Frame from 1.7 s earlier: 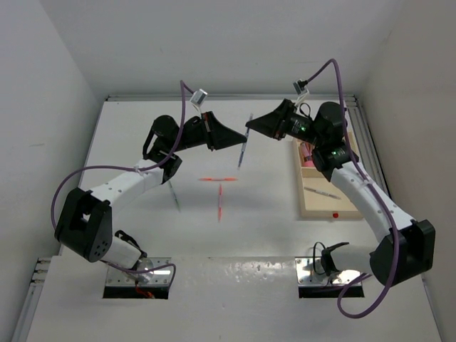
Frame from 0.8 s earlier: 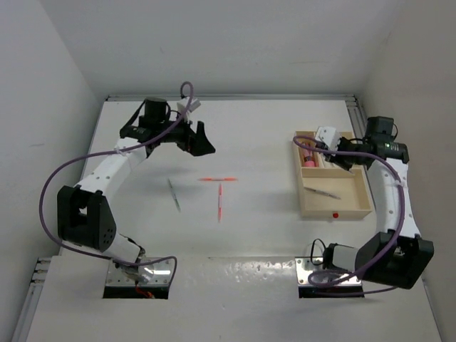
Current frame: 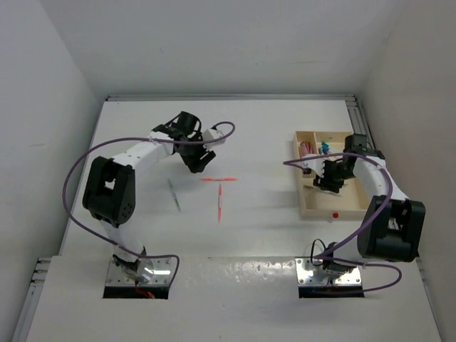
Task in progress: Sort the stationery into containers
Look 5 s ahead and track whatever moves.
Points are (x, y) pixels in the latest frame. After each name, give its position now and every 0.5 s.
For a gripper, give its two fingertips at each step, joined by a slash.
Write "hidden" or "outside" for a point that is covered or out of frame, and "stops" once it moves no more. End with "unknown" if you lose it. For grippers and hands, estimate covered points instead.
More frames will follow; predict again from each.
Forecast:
orange pen: (218, 180) (218, 180) (218, 180) (217, 177) (215, 129) (225, 123) (236, 123) (261, 125) (312, 170) (330, 197) (329, 204)
robot's left gripper: (196, 159)/(203, 171) (205, 166)/(208, 178) (211, 177)/(213, 188) (212, 178)/(212, 181) (207, 143)/(208, 144) (235, 119)/(235, 119) (238, 122)/(238, 123) (226, 118)/(232, 126) (218, 140)/(227, 153) (212, 174)/(226, 185) (214, 188)/(225, 192)
robot's right gripper: (320, 188)/(321, 176) (313, 161)/(320, 151) (311, 155)/(320, 148) (311, 154)/(320, 148) (299, 121)/(307, 119) (251, 91)/(255, 90) (245, 91)/(247, 90) (259, 100)/(259, 100) (313, 159)/(313, 158) (318, 195)/(318, 192) (317, 183)/(321, 168)

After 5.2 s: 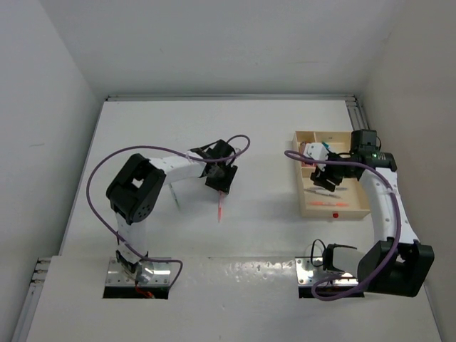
pink pen: (219, 202) (215, 194) (234, 146) (243, 144) (243, 144) (275, 153) (306, 177) (325, 206) stops
green-grey pen: (174, 194) (174, 194) (174, 194) (174, 194) (174, 194) (174, 194) (174, 194) (174, 194) (174, 194) (175, 192) (191, 159)
robot's left gripper: (219, 190)/(228, 193) (221, 184)/(222, 184) (238, 121)/(238, 121) (243, 127)/(243, 127) (242, 126)/(242, 127) (227, 119)/(235, 122) (177, 142)/(197, 145) (156, 177)/(179, 172) (168, 188)/(179, 185) (172, 187)/(175, 187) (192, 144)/(193, 144)
robot's right gripper: (314, 182)/(318, 167) (300, 170)/(309, 157) (256, 144)/(262, 137) (244, 134)/(248, 128) (240, 137)/(242, 134) (256, 141)/(256, 141) (323, 183)/(323, 182) (327, 197)/(324, 186) (320, 184)/(319, 171) (320, 165)/(323, 152) (278, 147)/(285, 136)

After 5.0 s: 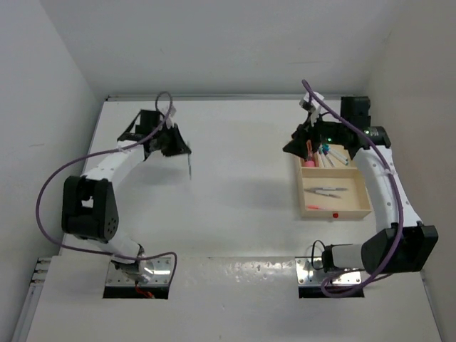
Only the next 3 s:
green-grey pen: (190, 160) (224, 130) (227, 129) (229, 129) (277, 151) (314, 178) (324, 200)
robot's left gripper: (189, 153)/(190, 153) (222, 118)/(223, 118) (226, 118)/(227, 118) (228, 119)/(228, 119) (205, 115)/(217, 116) (186, 134)/(204, 138) (177, 141)/(196, 144)
robot's right gripper: (283, 148)/(290, 136) (238, 117)/(242, 112) (226, 125)/(229, 121) (225, 128)/(225, 128) (269, 142)/(270, 141) (328, 187)/(327, 186) (330, 198)/(327, 186)

